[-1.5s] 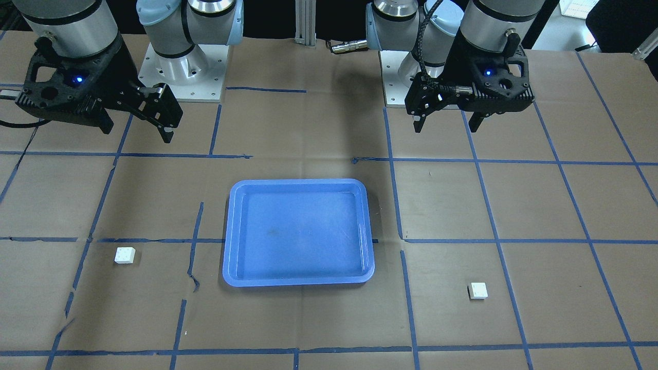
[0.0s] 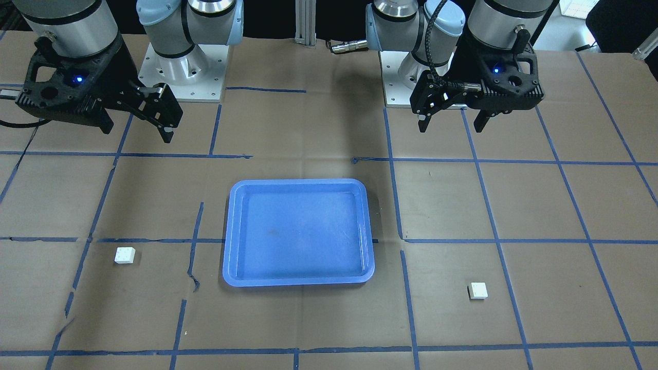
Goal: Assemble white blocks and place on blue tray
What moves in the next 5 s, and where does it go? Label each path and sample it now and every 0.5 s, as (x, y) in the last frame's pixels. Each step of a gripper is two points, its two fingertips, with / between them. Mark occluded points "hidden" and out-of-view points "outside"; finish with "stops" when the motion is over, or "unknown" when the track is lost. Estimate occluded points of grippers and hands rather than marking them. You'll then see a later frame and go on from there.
small white block: (477, 291) (477, 291) (477, 291) (477, 291) (478, 292) (473, 291) (451, 283) (420, 272) (367, 253) (313, 233) (299, 227)
robot's left gripper: (488, 132)/(439, 133) (515, 182)/(469, 184) (511, 256)/(470, 257) (499, 278)/(461, 277) (497, 289)/(463, 287) (485, 288)/(467, 287) (480, 286)/(465, 282) (423, 270)/(412, 258) (353, 251)/(350, 237) (313, 231)/(315, 218) (300, 225)/(302, 212)
robot's right gripper: (168, 138)/(113, 130) (168, 138)/(112, 130) (160, 136)/(101, 137) (141, 134)/(81, 148) (117, 135)/(59, 160) (91, 136)/(43, 174) (59, 156)/(32, 203) (70, 195)/(58, 241) (73, 223)/(62, 267) (96, 229)/(85, 269) (113, 234)/(103, 272)

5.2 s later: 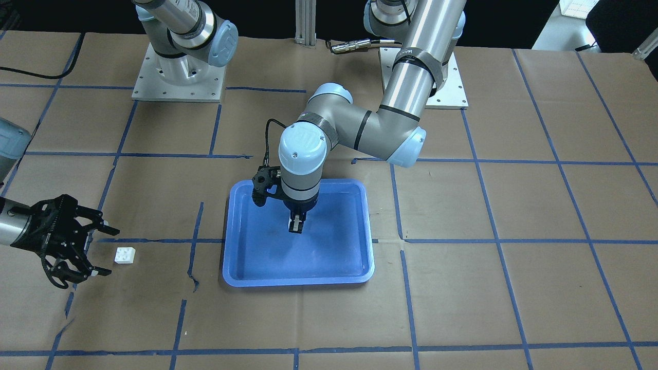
small white block: (124, 255) (124, 255) (124, 255) (125, 257) (129, 254) (134, 248) (176, 238) (219, 228) (253, 221) (262, 221) (272, 220)
robot's left gripper: (298, 226)/(300, 213) (297, 232)/(300, 200) (333, 197)/(327, 160) (390, 139)/(365, 103) (448, 128)/(401, 112) (467, 118)/(416, 117) (471, 117)/(420, 117) stops
robot's right gripper: (118, 235)/(109, 272) (122, 239)/(114, 276) (124, 240)/(117, 273) (124, 248)/(120, 267) (119, 251)/(115, 265) (129, 241)/(125, 256) (188, 219)/(185, 234) (242, 214)/(239, 228) (268, 212)/(264, 225) (275, 212)/(271, 224) (275, 213)/(272, 225)

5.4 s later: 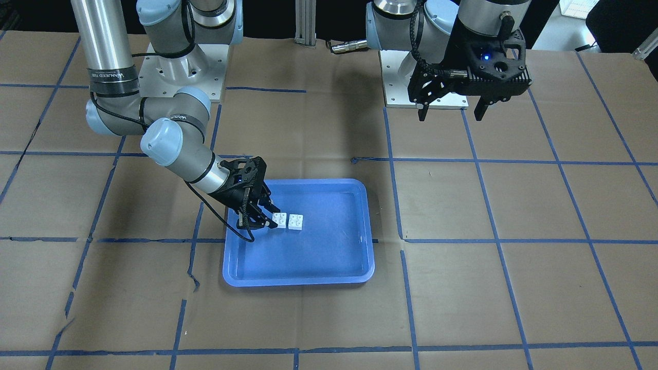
robot's left gripper: (474, 118)/(423, 118) (475, 119)/(424, 119) (474, 120)/(424, 120) (476, 119)/(425, 119) (476, 119)/(425, 118) (477, 121)/(426, 121) (478, 118)/(426, 118) (478, 117)/(427, 116) (481, 115)/(429, 115) (487, 114)/(436, 114) (493, 114)/(442, 115)
robot's right gripper: (278, 213)/(275, 225) (280, 212)/(278, 224) (281, 212)/(279, 224) (281, 212)/(279, 224) (281, 214)/(279, 226) (281, 215)/(279, 227) (282, 212)/(278, 229) (282, 209)/(276, 232) (269, 204)/(257, 237) (241, 187)/(217, 220) (213, 175)/(172, 199)

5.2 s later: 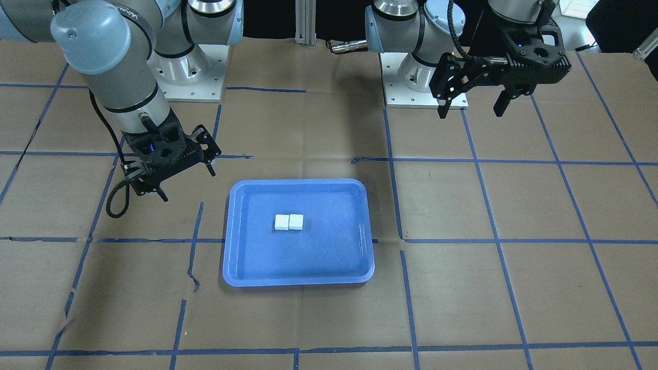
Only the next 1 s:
robot's right gripper: (200, 167)/(153, 185) (175, 142)/(121, 144) (171, 134)/(116, 133)

